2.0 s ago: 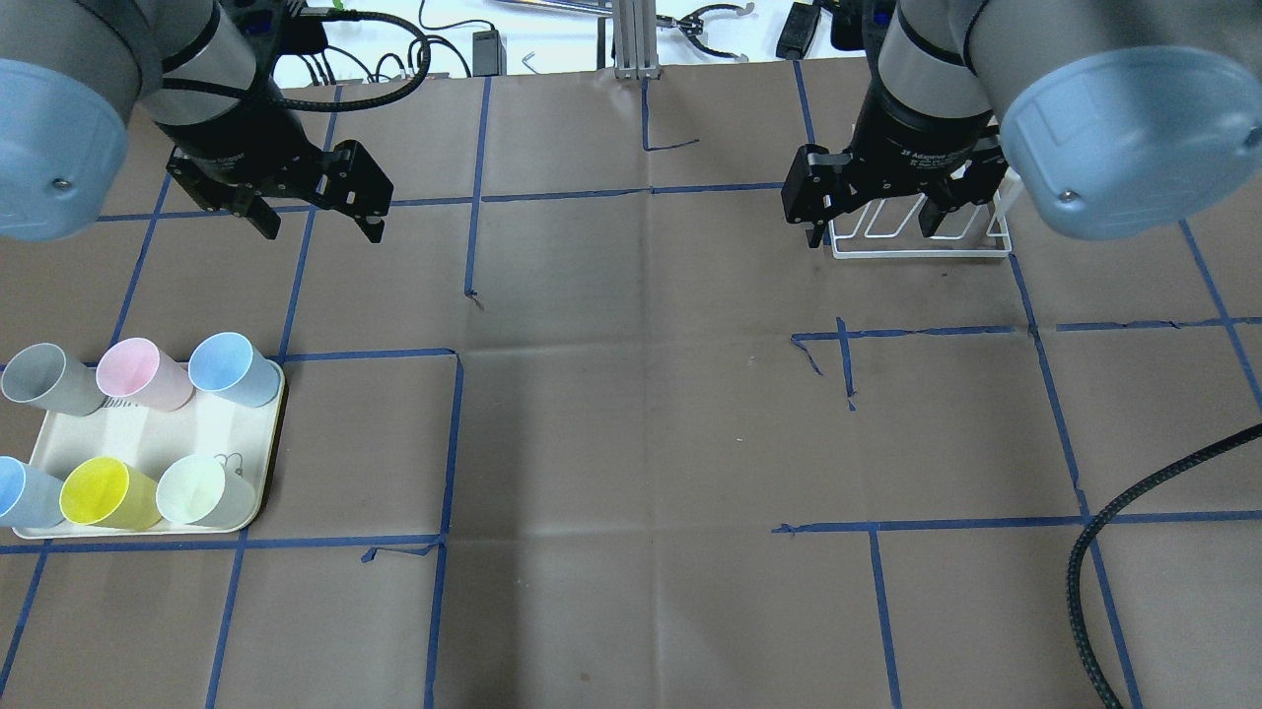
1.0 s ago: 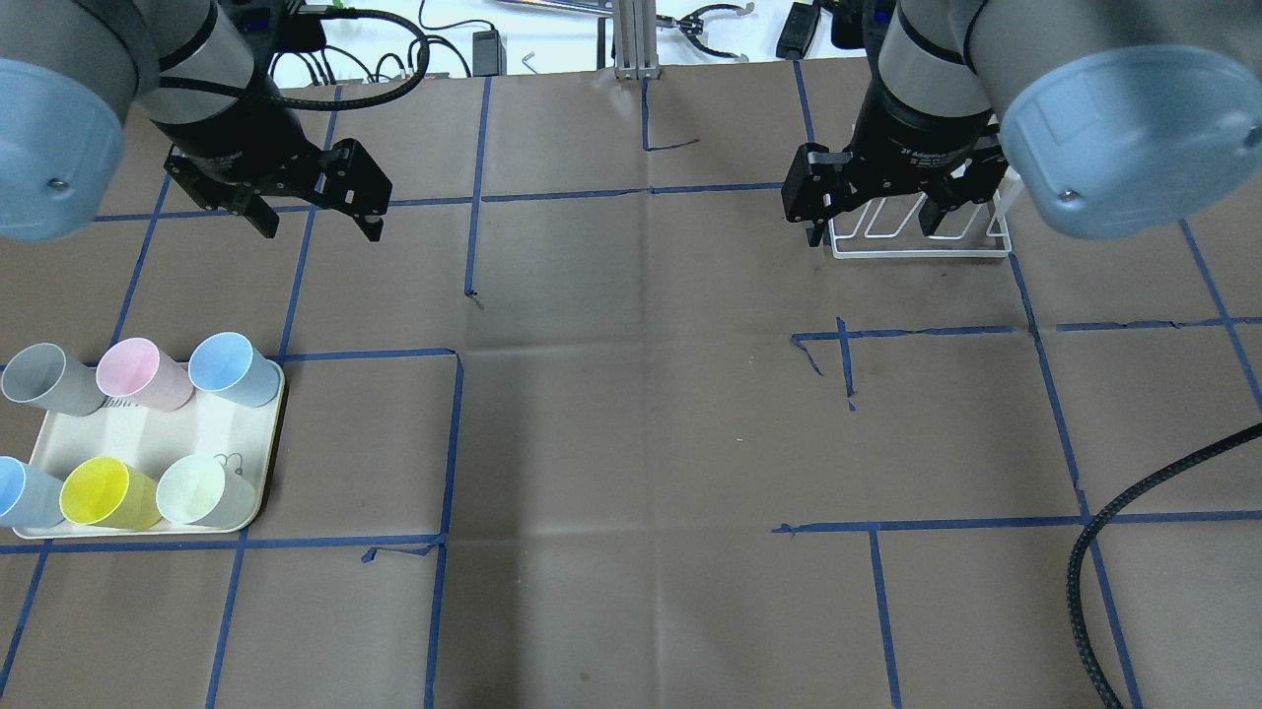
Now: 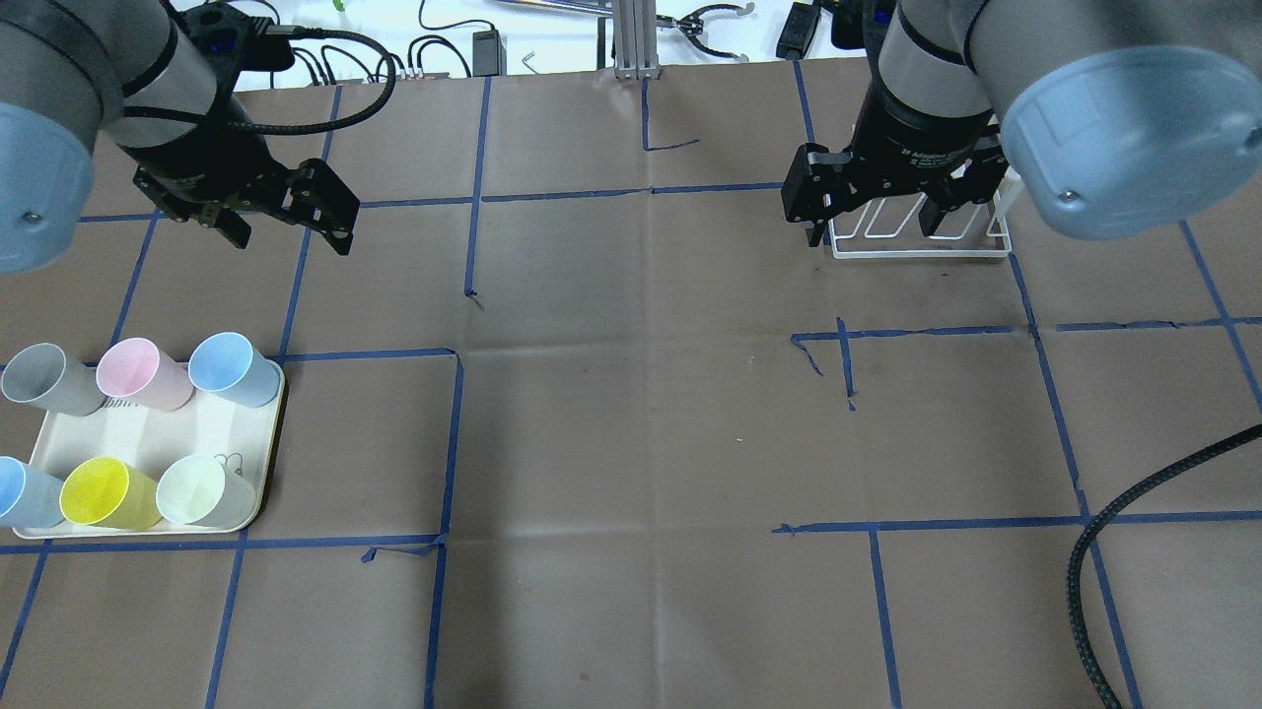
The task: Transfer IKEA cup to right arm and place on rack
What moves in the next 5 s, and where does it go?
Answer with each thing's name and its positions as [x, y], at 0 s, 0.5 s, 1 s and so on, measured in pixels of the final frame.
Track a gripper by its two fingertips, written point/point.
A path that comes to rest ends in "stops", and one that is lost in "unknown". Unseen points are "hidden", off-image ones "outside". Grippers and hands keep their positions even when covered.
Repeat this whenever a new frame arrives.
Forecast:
light blue cup: [235, 370] [235, 370] [235, 370] [235, 370] [235, 370] [235, 370] [235, 370] [226, 368] [191, 350] [191, 277] [191, 204]
robot's left gripper: [248, 243]/[341, 248] [119, 300]/[206, 304] [103, 321]/[186, 322] [166, 338]/[242, 334] [210, 356]/[280, 352] [217, 364]/[285, 361] [224, 365]/[281, 363] [250, 362]/[251, 362] [212, 341]/[213, 341] [156, 276]/[158, 276] [192, 199]/[194, 199]
robot's right gripper: [814, 239]/[917, 230] [814, 238]/[917, 229] [814, 237]/[917, 228] [815, 237]/[918, 228] [814, 237]/[918, 229] [812, 238]/[914, 230] [802, 200]/[904, 192] [766, 174]/[861, 169] [686, 129]/[775, 142] [677, 100]/[748, 158] [659, 92]/[708, 169]

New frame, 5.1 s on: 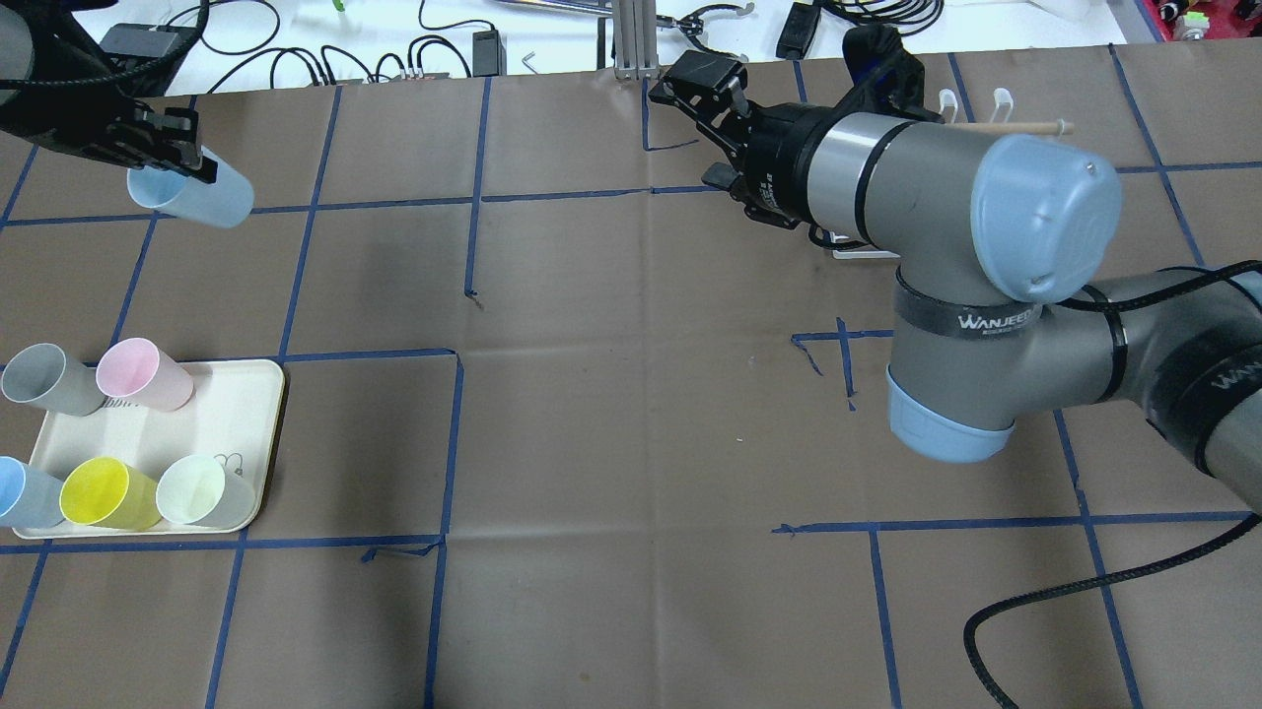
light blue cup: [191, 189] [312, 160] [433, 130] [538, 139] [582, 148] stops
robot's left gripper: [210, 176]/[212, 176] [331, 90]/[333, 90] [445, 123]/[447, 123] [552, 165]/[554, 166] [590, 174]/[591, 175] stops
robot's right gripper: [660, 92]/[706, 170] [670, 72]/[692, 158] [673, 64]/[689, 150] [669, 74]/[684, 158] [674, 89]/[686, 172] [675, 104]/[681, 187] [636, 124]/[642, 207] [607, 114]/[612, 197] [594, 100]/[601, 183] [586, 97]/[592, 180] [582, 103]/[588, 174]

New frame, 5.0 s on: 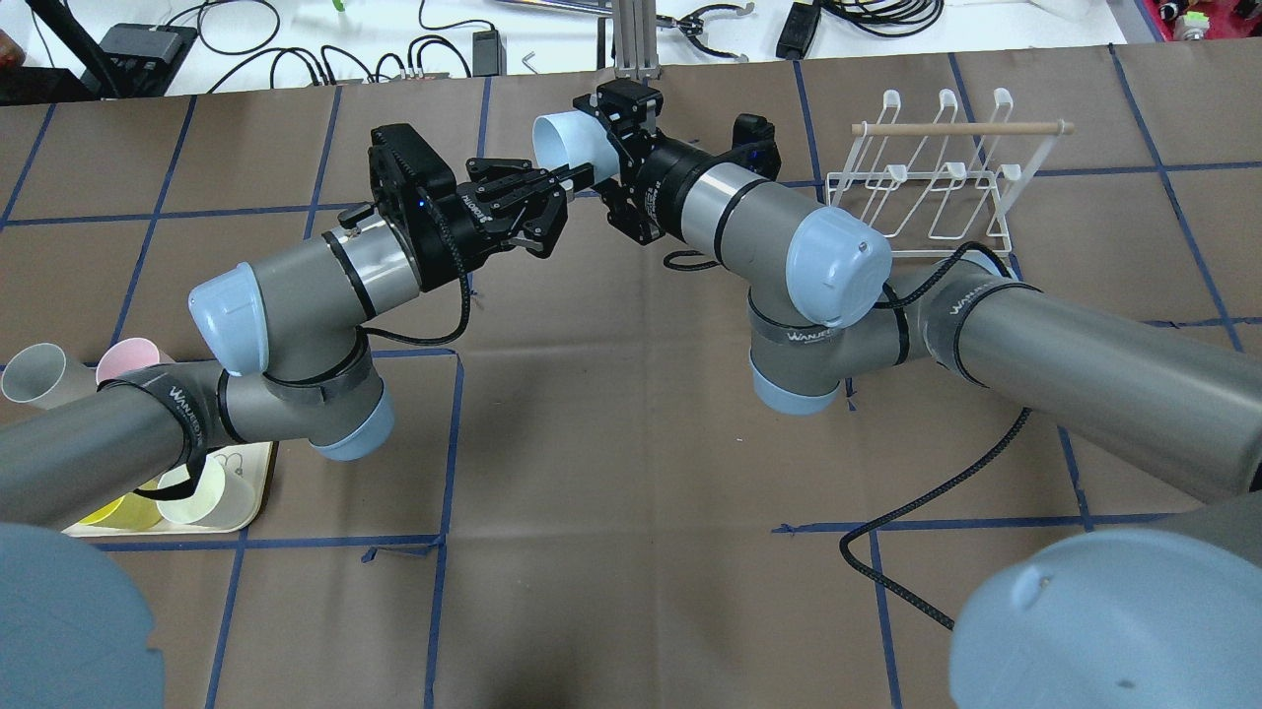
light blue cup: [586, 146] [582, 147] [582, 148] [591, 137] [684, 81] [771, 30] hidden [893, 16] [897, 54] [894, 84] [888, 108]
robot's left gripper: [590, 169]/[591, 170] [589, 166]/[591, 169] [570, 151]/[602, 179] [528, 133]/[581, 178] [437, 110]/[489, 148] [376, 65]/[435, 80] [358, 75]/[429, 74] [328, 156]/[409, 157] [278, 183]/[374, 176] [273, 228]/[372, 220] [211, 304]/[308, 299]
robot's right gripper: [583, 101]/[589, 176] [578, 109]/[583, 169] [577, 108]/[583, 168] [584, 99]/[590, 159] [667, 28]/[685, 81] outside outside [857, 23]/[909, 7] [867, 52]/[917, 38] [863, 70]/[912, 59] [854, 72]/[923, 56]

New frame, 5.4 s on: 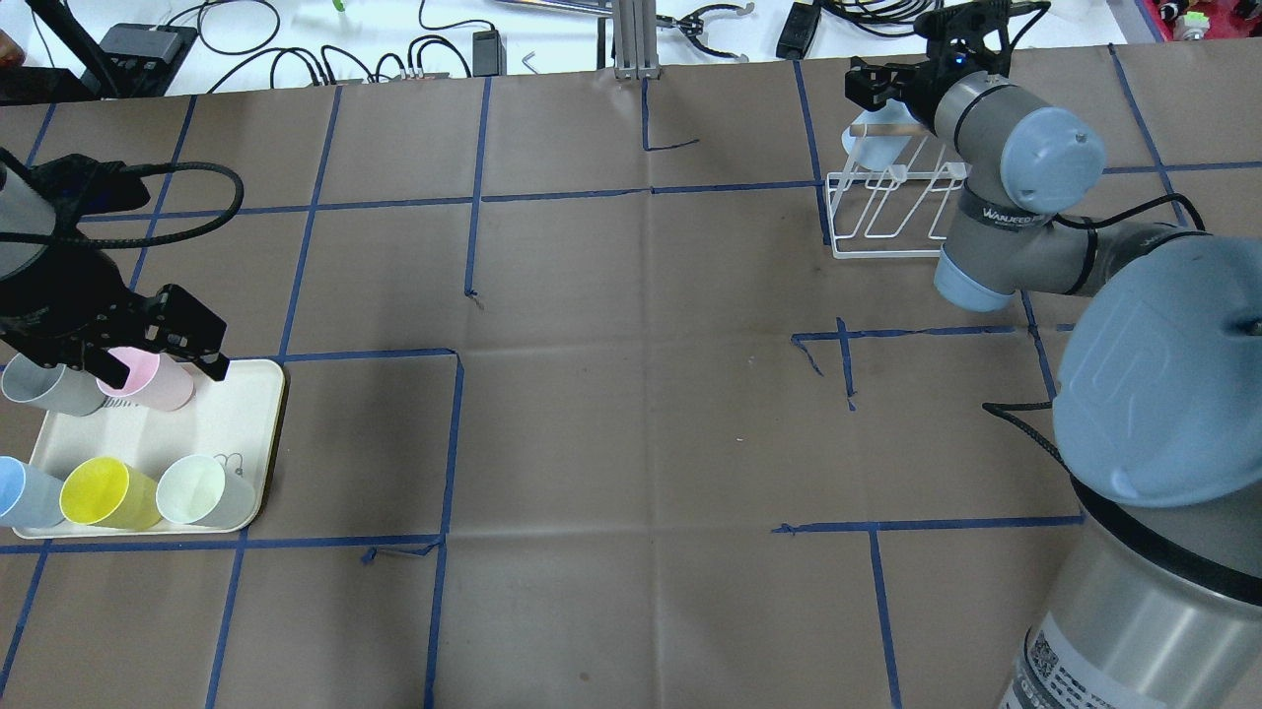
off-white cup: [205, 492] [205, 492] [205, 492] [205, 492] [205, 492] [203, 492] [184, 475] [125, 405] [110, 287] [187, 150] [291, 68]
robot's left gripper: [129, 382]/[222, 374] [114, 437]/[199, 432] [160, 473]/[238, 470] [200, 495]/[273, 494] [191, 493]/[262, 495] [208, 487]/[241, 488] [211, 476]/[213, 476] [143, 404]/[145, 404] [116, 272]/[118, 272] [194, 136]/[196, 136] [284, 62]/[286, 62]
robot's right gripper: [856, 60]/[926, 44] outside outside/[813, 33] [698, 12]/[730, 84] [694, 11]/[700, 95] stops

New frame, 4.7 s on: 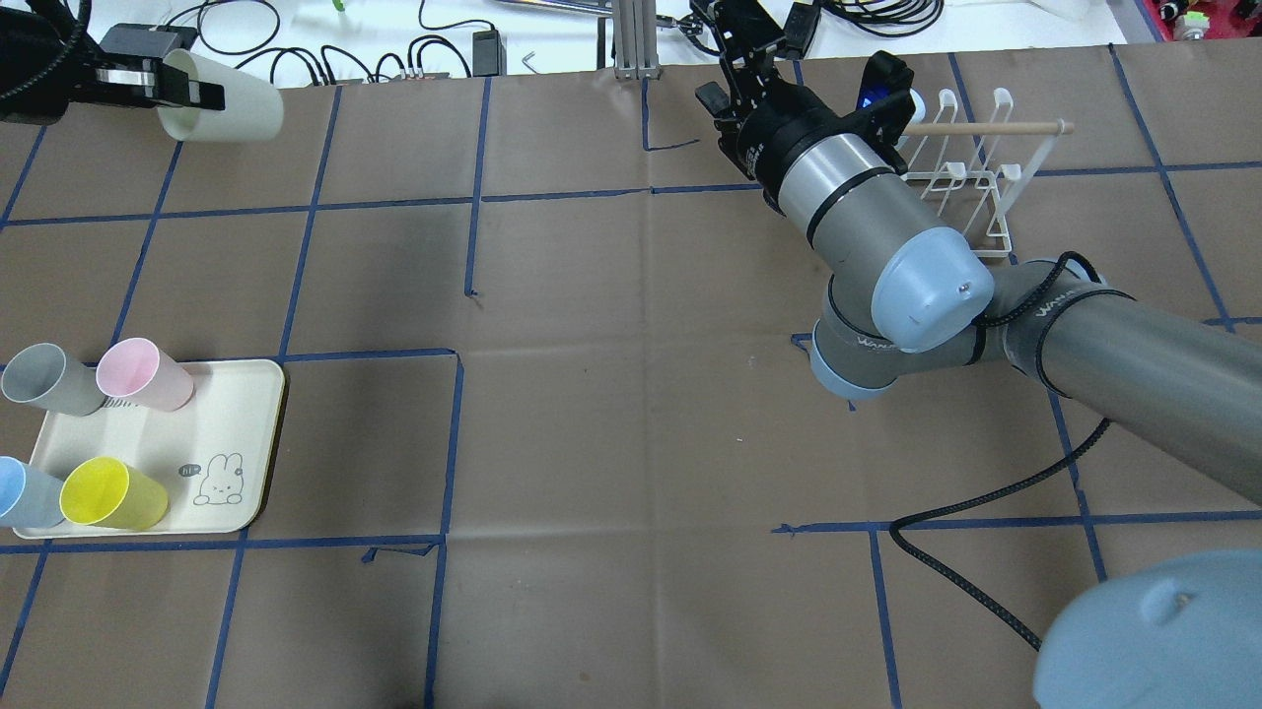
off-white cup: [221, 100] [330, 50] [429, 60] [494, 112] [529, 134] [548, 139] stops
robot's left gripper: [221, 98]/[223, 98] [329, 56]/[330, 57] [433, 73]/[434, 74] [493, 143]/[494, 144] [523, 164]/[524, 165] [543, 169]/[544, 170] stops
robot's right gripper: [701, 1]/[704, 84] [700, 6]/[703, 89] [696, 37]/[700, 114] [694, 57]/[700, 134] [686, 69]/[691, 146] [643, 74]/[647, 153] [608, 90]/[612, 168] [593, 86]/[595, 166] [581, 87]/[581, 167] [565, 88]/[566, 168] [559, 94]/[560, 172]

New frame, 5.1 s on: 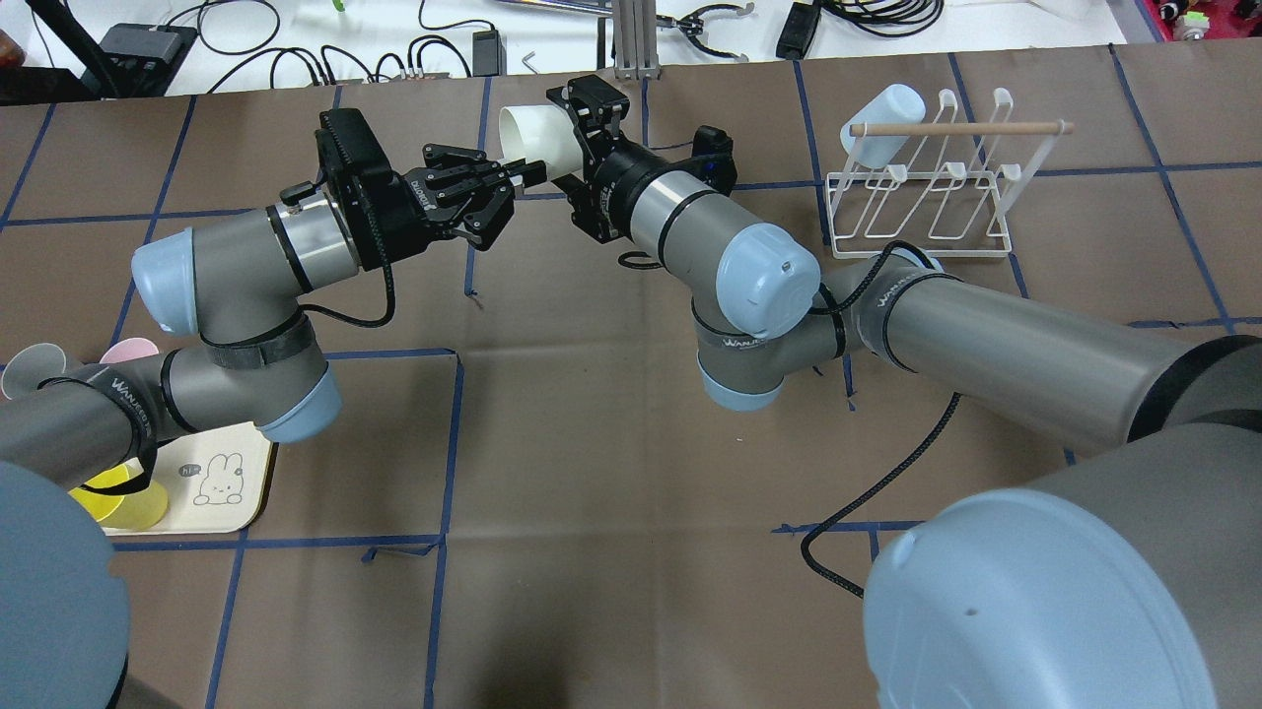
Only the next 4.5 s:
off-white cup: [548, 140] [547, 141] [546, 142] [558, 130] [574, 114] [648, 78] [748, 45] [885, 35] [1011, 34] [1055, 39]
robot's left gripper: [544, 166]/[545, 167] [544, 165]/[545, 167] [540, 159]/[547, 167] [504, 134]/[542, 181] [419, 112]/[461, 162] [393, 38]/[438, 78] outside [306, 29]/[385, 21] [275, 159]/[365, 146] [291, 207]/[385, 193]
robot's right gripper: [557, 95]/[558, 173] [547, 103]/[550, 162] [545, 103]/[548, 161] [545, 101]/[548, 159] [564, 82]/[564, 141] [657, 23]/[662, 81] outside/[766, 34] outside outside [1028, 8]/outside

